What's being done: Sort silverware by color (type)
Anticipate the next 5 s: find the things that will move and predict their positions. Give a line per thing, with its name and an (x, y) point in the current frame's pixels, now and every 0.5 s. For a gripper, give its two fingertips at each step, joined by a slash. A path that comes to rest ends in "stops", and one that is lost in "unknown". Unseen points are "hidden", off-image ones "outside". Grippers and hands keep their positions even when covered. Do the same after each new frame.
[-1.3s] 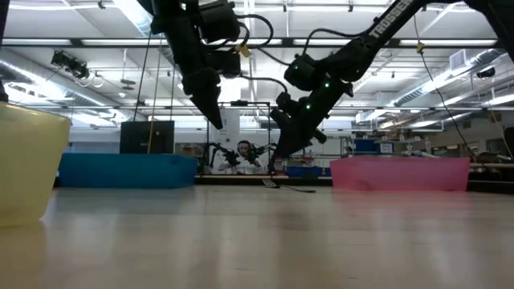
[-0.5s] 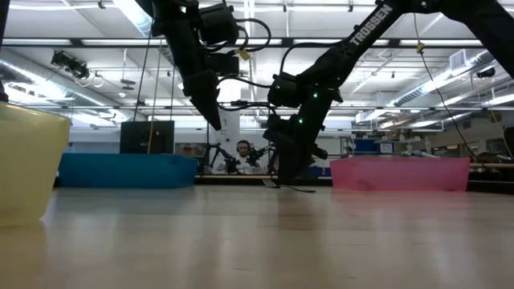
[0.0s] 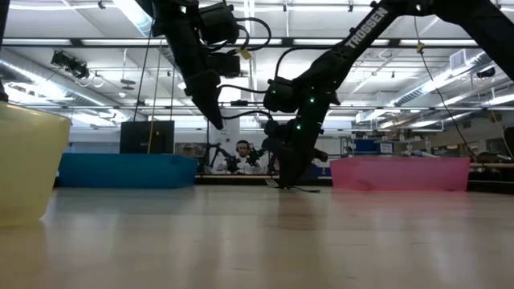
silver fork: (290, 187) (321, 166) (352, 145) (378, 132) (382, 148) (384, 158) hidden hidden hidden hidden hidden
robot's left gripper: (220, 128)/(221, 128) (221, 127)/(222, 127) (221, 127)/(222, 127) (225, 125)/(225, 126) (233, 121)/(235, 121) (247, 112)/(248, 112) (287, 71)/(285, 72) (308, 49)/(305, 50) (286, 85)/(284, 86) (288, 82)/(289, 79) (292, 75)/(292, 70)
robot's right gripper: (284, 194)/(290, 194) (290, 185)/(290, 185) (320, 108)/(320, 108) (374, 136)/(374, 136) (379, 156)/(380, 155) (376, 154)/(378, 152) (389, 121)/(392, 123) (395, 75)/(397, 84) (466, 88)/(474, 97) outside outside

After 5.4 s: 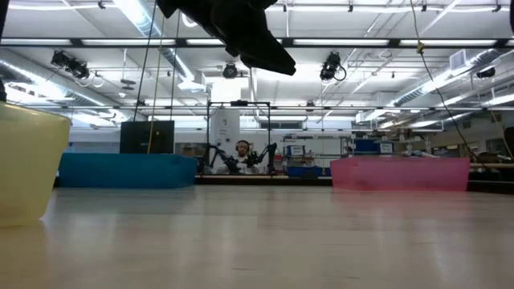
iridescent purple-blue fork: hidden hidden hidden (397, 100) (381, 99) (366, 98) (358, 98) (360, 97) (364, 64) (360, 57) (355, 58)
robot's left gripper: (293, 72)/(293, 66) (287, 79)/(287, 73) (286, 81)/(288, 73) (323, 82)/(331, 69) (334, 87)/(342, 73) (343, 71)/(350, 54) (336, 73)/(342, 58) (343, 62)/(348, 47) (332, 62)/(335, 48) (334, 44)/(336, 30) (335, 40)/(335, 37)
robot's right gripper: outside outside outside (402, 111)/(403, 111) (368, 101)/(368, 101) (359, 101)/(360, 101) (347, 96)/(347, 97) (349, 100)/(350, 100) (360, 62)/(361, 63) (346, 61)/(346, 61) (346, 58)/(346, 59)

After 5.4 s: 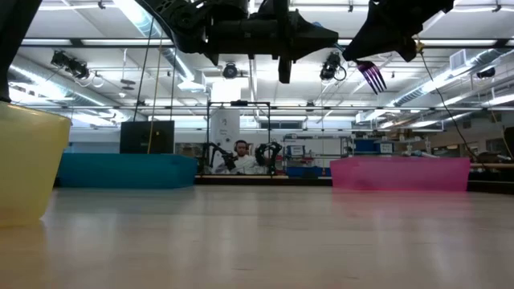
iridescent purple-blue fork: (353, 59) (295, 82) (192, 95) (147, 121) (128, 140) hidden hidden hidden hidden hidden hidden
robot's left gripper: (335, 39)/(335, 38) (297, 63)/(297, 63) (200, 72)/(200, 72) (145, 122)/(145, 123) (141, 134)/(141, 134) (155, 115)/(156, 114) (163, 54)/(164, 50) (149, 72)/(149, 67) (148, 98)/(147, 95) (147, 105)/(145, 103) (147, 104)/(146, 98)
robot's right gripper: (345, 56)/(345, 58) (346, 42)/(349, 49) (348, 40)/(351, 47) (348, 41)/(350, 48) (348, 41)/(350, 48) (355, 24)/(356, 32) (383, 0)/(379, 9) (426, 7)/(414, 19) (434, 60)/(421, 68) (446, 83)/(430, 90) (443, 77)/(427, 85)

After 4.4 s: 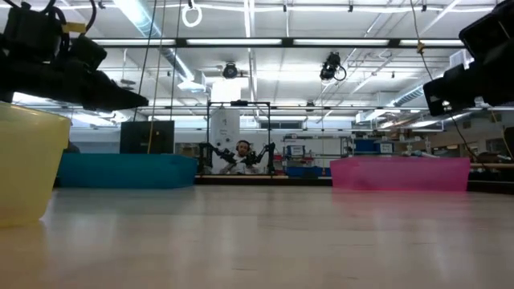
robot's left gripper: (148, 102)/(146, 100) (147, 105)/(146, 100) (147, 103)/(146, 97) (132, 87)/(124, 78) (126, 68)/(116, 59) (123, 52)/(113, 42) stops
robot's right gripper: (446, 82)/(430, 89) (443, 77)/(427, 85) (443, 73)/(427, 81) (432, 38)/(419, 48) (429, 32)/(417, 42) stops

